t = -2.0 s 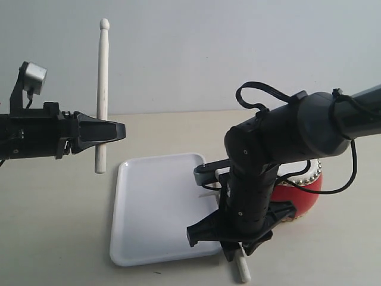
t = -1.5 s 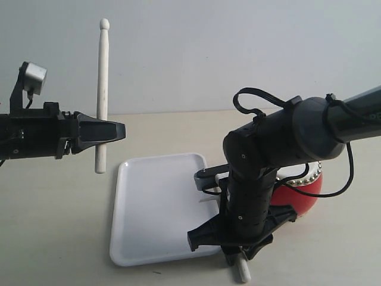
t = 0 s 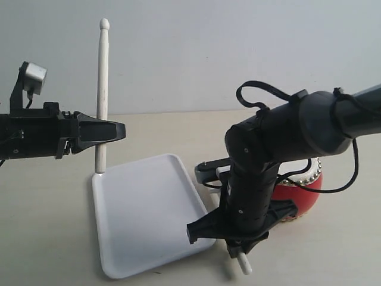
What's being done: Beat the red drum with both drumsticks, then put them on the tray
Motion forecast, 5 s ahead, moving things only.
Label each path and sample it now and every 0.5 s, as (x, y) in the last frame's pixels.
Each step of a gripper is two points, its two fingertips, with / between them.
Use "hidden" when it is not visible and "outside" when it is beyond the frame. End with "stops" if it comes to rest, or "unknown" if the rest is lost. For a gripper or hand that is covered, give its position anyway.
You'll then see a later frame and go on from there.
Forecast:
white wooden drumstick: (102, 96) (103, 103) (90, 127) (59, 164) (68, 168) (107, 165) (137, 166) (165, 168) (196, 173) (232, 148) (224, 136)
white wooden drumstick: (228, 219) (230, 162) (287, 97) (287, 101) (313, 136) (338, 189) hidden hidden hidden (379, 150) (360, 174)
robot's left gripper: (126, 132)/(129, 131) (127, 138)/(129, 136) (104, 172)/(109, 172) (68, 199)/(77, 200) (52, 204)/(61, 207) (97, 200)/(105, 204) (123, 203)/(129, 207) (138, 189)/(143, 193) (188, 183)/(193, 190) (211, 170)/(216, 176) (200, 169)/(206, 175)
robot's right gripper: (230, 254)/(241, 251) (236, 198)/(248, 195) (304, 134)/(315, 131) (298, 132)/(308, 128) (327, 181)/(339, 177) (366, 248)/(379, 244) (359, 230)/(371, 225) outside outside outside outside

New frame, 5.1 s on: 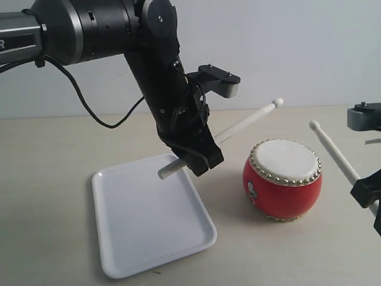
white wooden drumstick: (220, 139) (221, 133) (227, 174) (223, 155) (230, 144) (236, 148) (110, 150) (31, 154) hidden hidden (0, 160)
white wooden drumstick: (355, 181) (349, 175) (359, 139) (357, 151) (352, 156) (342, 152) (278, 184) (206, 173) (174, 175) (168, 186) (167, 192)
robot's left gripper: (199, 168)/(204, 174) (200, 164)/(206, 170) (206, 229)/(211, 235) (190, 172)/(195, 178) (212, 229)/(217, 236) (220, 185)/(226, 192) (114, 193)/(121, 195) (54, 206)/(62, 205) (10, 186)/(19, 184) (10, 186)/(19, 184) (14, 183)/(23, 181)
robot's right gripper: (380, 234)/outside (368, 224)/(380, 221) outside outside (375, 203)/outside (353, 201)/(364, 199) (289, 229)/(299, 227) (201, 195)/(210, 192) (191, 218)/(199, 214) (179, 219)/(186, 216) (180, 223)/(187, 220)

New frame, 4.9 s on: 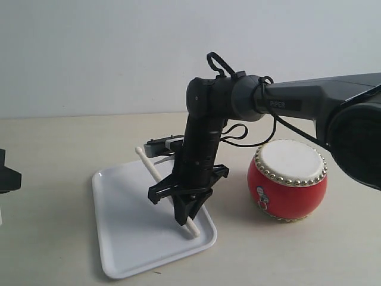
white wooden drumstick: (0, 161) (0, 159) (0, 159) (0, 159) (1, 157) (16, 149) (65, 171) (115, 194) (138, 200) (150, 200) (162, 201)
white wooden drumstick: (167, 192) (168, 192) (168, 192) (172, 191) (175, 198) stops
robot's left gripper: (13, 184)/(22, 181) (15, 183)/(23, 180) (17, 183)/(25, 181) (17, 183)/(26, 181) (18, 182)/(26, 180) (46, 178)/(53, 175) (132, 198)/(139, 192) (152, 228)/(159, 222) (148, 232)/(164, 219) (149, 230)/(165, 218) (115, 135)/(115, 135)
robot's right gripper: (180, 223)/(187, 220) (180, 223)/(188, 220) (180, 223)/(188, 220) (184, 222)/(192, 219) (181, 224)/(196, 217) (181, 170)/(197, 163) (235, 175)/(252, 163) (240, 164)/(256, 152) (240, 164)/(256, 152) (240, 163)/(257, 151) (275, 95)/(275, 95)

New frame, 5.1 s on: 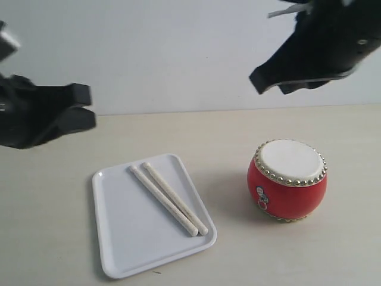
robot's left gripper: (94, 121)/(94, 121) outside outside outside outside outside outside stops
robot's right gripper: (284, 85)/(284, 85) (334, 144)/(335, 144) (344, 134)/(344, 133) (344, 132)/(344, 132) (343, 131)/(344, 131) (343, 131)/(344, 131) (343, 131)/(344, 131) (343, 131)/(344, 131) (363, 118)/(363, 118) outside outside

